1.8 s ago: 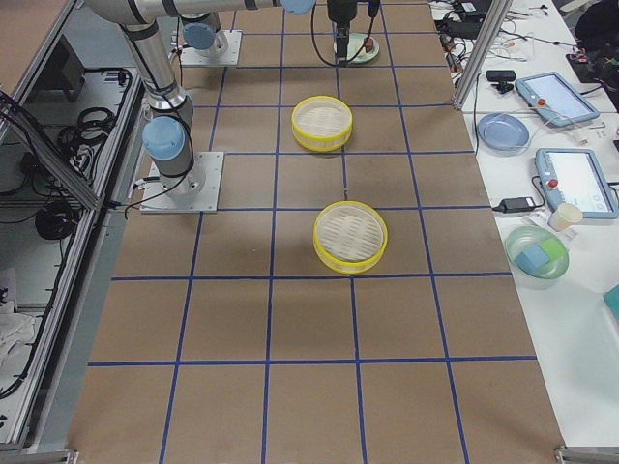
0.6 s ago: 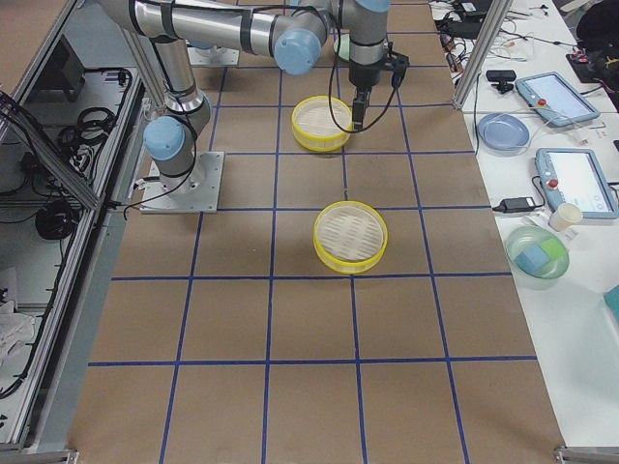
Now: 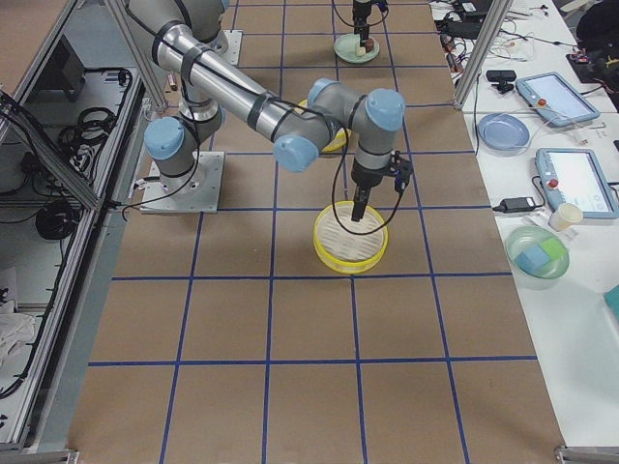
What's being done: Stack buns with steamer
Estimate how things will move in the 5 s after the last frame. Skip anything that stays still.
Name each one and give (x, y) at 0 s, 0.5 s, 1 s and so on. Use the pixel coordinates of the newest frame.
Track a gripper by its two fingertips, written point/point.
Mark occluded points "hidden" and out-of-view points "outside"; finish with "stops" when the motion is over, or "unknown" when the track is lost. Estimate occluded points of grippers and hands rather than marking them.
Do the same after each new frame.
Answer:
yellow steamer tray: (350, 237) (350, 237) (351, 236) (353, 235) (354, 229) (356, 215) (355, 175) (352, 141) (347, 111) (338, 110) (329, 108)
white bun: (360, 51) (360, 51) (359, 52) (357, 53) (349, 66) (330, 101) hidden hidden hidden hidden hidden
robot's left gripper: (357, 35)/(363, 47) (355, 43)/(361, 54) (357, 48)/(359, 51) (359, 41)/(359, 42) (344, 72)/(344, 73) (326, 102)/(327, 103) (323, 93)/(331, 102) (345, 49)/(353, 60) (362, 20)/(366, 30) (369, 28)/(372, 38) (366, 39)/(369, 49)
robot's right gripper: (360, 195)/(355, 220) (361, 239)/(360, 264) (361, 252)/(362, 274) (361, 262)/(362, 268) (362, 260)/(362, 263) (362, 242)/(362, 245) (359, 200)/(359, 203) (355, 164)/(355, 167) (346, 130)/(346, 132) (335, 119)/(335, 120) (330, 125)/(330, 127)

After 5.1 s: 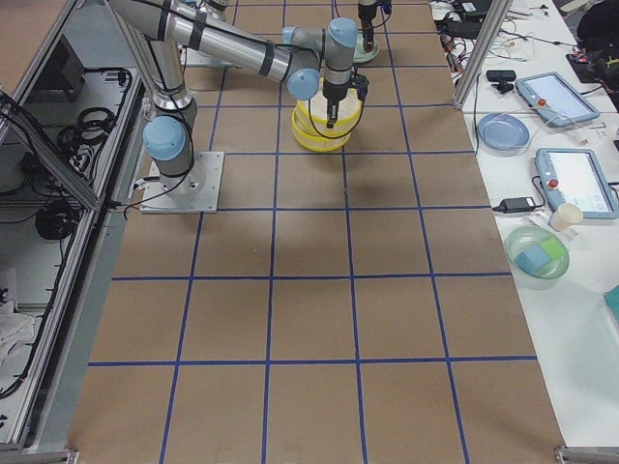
brown bun: (368, 44) (368, 44) (369, 43) (370, 32) (370, 21) (367, 14) (363, 7) (358, 7) (351, 11) (335, 36) (328, 58)
robot's left gripper: (366, 39)/(369, 49) (369, 43)/(371, 49) (370, 43)/(371, 45) (373, 35)/(374, 37) (371, 23)/(372, 25) (367, 12)/(367, 14) (365, 8)/(365, 10) (359, 7)/(360, 9) (352, 11)/(353, 13) (338, 35)/(339, 37) (327, 65)/(329, 66)
robot's right gripper: (330, 125)/(330, 127) (325, 127)/(325, 128) (325, 127)/(325, 129) (325, 127)/(325, 129) (326, 127)/(326, 129) (327, 127)/(327, 129) (325, 128)/(325, 130) (322, 130)/(322, 132) (331, 112)/(332, 127) (353, 67)/(355, 86) (349, 42)/(351, 61)

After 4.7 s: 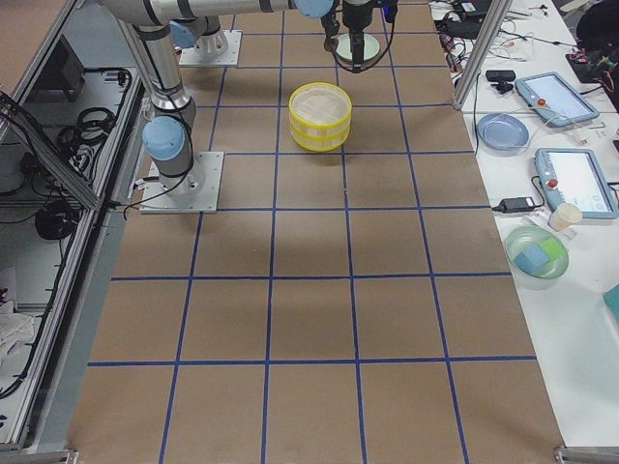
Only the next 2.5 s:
brown bun: (330, 44) (327, 65) (324, 85) (321, 96) stops
robot's left gripper: (332, 43)/(333, 45) (326, 75)/(328, 76) (322, 87)/(329, 92) (330, 63)/(340, 74) (341, 16)/(347, 28) outside
robot's right gripper: (355, 54)/(357, 73) (345, 40)/(346, 60) (339, 43)/(340, 63) (338, 45)/(339, 64) (337, 48)/(339, 68) (336, 54)/(337, 73)

